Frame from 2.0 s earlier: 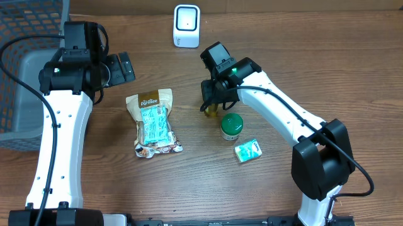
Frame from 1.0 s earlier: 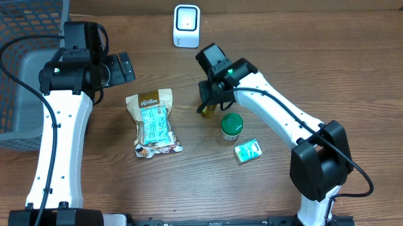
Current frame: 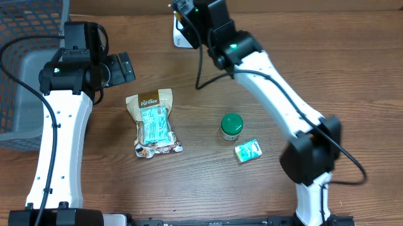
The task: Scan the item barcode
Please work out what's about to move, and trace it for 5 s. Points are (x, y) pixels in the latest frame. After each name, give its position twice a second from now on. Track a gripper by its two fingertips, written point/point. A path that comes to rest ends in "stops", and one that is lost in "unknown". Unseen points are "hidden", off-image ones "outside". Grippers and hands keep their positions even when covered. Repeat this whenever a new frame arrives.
yellow bottle with silver cap: (184, 13) (185, 6) (185, 5) (189, 4) (238, 28) (288, 58) (300, 87) stops
robot's right gripper: (187, 17)/(193, 12) (184, 11)/(188, 4) (183, 13)/(187, 7) (191, 10)/(194, 4) (199, 10)/(205, 4) (290, 60)/(299, 60) (300, 79)/(308, 81) (296, 82)/(311, 85) (292, 70)/(324, 77) (257, 68)/(287, 76) (225, 89)/(256, 94)

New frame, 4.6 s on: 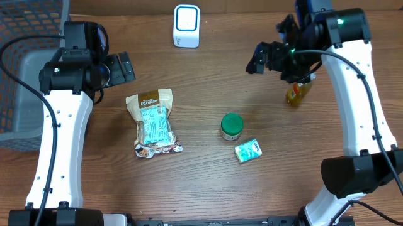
white jar with green lid: (231, 126) (231, 126) (231, 126) (231, 126) (231, 126) (229, 125) (226, 119) (225, 116) (226, 116) (227, 116) (214, 129)
robot's right gripper: (249, 71)/(279, 78) (221, 93)/(253, 98) (223, 99)/(258, 106) (225, 117)/(257, 121) (215, 122)/(245, 125) (219, 125)/(241, 126) (216, 112)/(237, 115) (213, 110)/(241, 114) (217, 113)/(238, 115) (219, 111)/(238, 114) (203, 130)/(220, 136)

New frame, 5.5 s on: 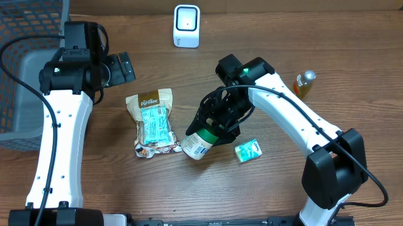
white jar with green lid: (200, 143) (199, 122) (192, 78) (188, 30) (185, 15) (189, 12) (190, 4) (190, 8) hidden (263, 75) (270, 100)
robot's right gripper: (191, 135)/(207, 145) (191, 115)/(207, 121) (187, 69)/(200, 75) (181, 26)/(198, 26) (180, 16)/(197, 14) (183, 8)/(200, 6) (185, 4)/(200, 3) (184, 6)/(200, 5) (212, 3)/(232, 3) (259, 74)/(278, 76) (265, 96)/(282, 99)

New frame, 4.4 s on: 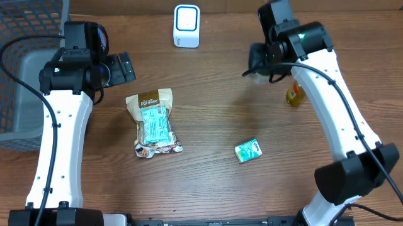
white jar with green lid: (262, 70) (269, 95) (270, 101) (269, 102) hidden (269, 102) stops
small teal tissue pack: (248, 151) (248, 151) (248, 151) (248, 151) (248, 151) (248, 151) (245, 148) (241, 145) (236, 140) (226, 130) (224, 127)
robot's right gripper: (255, 67)/(275, 69) (266, 93)/(284, 97) (260, 95)/(284, 100) (257, 85)/(287, 93) (256, 110)/(267, 114) (249, 153)/(259, 156) (251, 153)/(258, 158) (244, 145)/(250, 151) (242, 143)/(248, 149) (225, 128)/(232, 132) (227, 128)/(235, 132)

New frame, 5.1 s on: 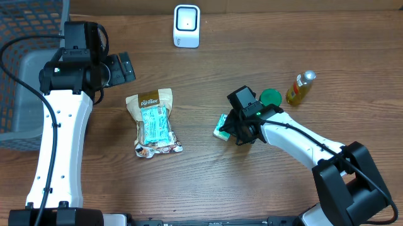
small teal tissue pack: (224, 127) (224, 127) (224, 127) (223, 127) (218, 129) (221, 136) (225, 141) (222, 137) (219, 134) (219, 72) (201, 3)
robot's right gripper: (227, 127)/(236, 132) (229, 129)/(236, 133) (227, 127)/(236, 133) (228, 129)/(229, 130) (223, 131)/(223, 131) (220, 129)/(220, 129) (232, 139)/(232, 139) (233, 138)/(233, 138) (225, 133)/(225, 133) (226, 64)/(226, 64) (209, 6)/(209, 6)

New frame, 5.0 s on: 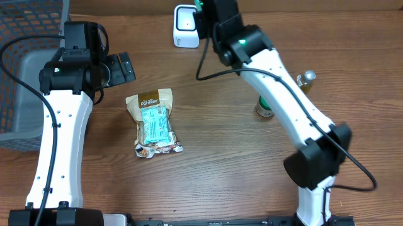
small teal tissue pack: (201, 3) (193, 3) (193, 4) (193, 3) (195, 4) hidden (273, 111) (286, 121) (289, 124) stops
robot's right gripper: (209, 6)/(209, 6) (196, 7)/(196, 7) (199, 8)/(199, 8) (196, 12)/(196, 12) (200, 14)/(200, 14) (242, 69)/(242, 69) (278, 104)/(278, 104) (274, 102)/(290, 102) (226, 101)/(240, 103) (175, 118)/(204, 113) (172, 120)/(201, 115)

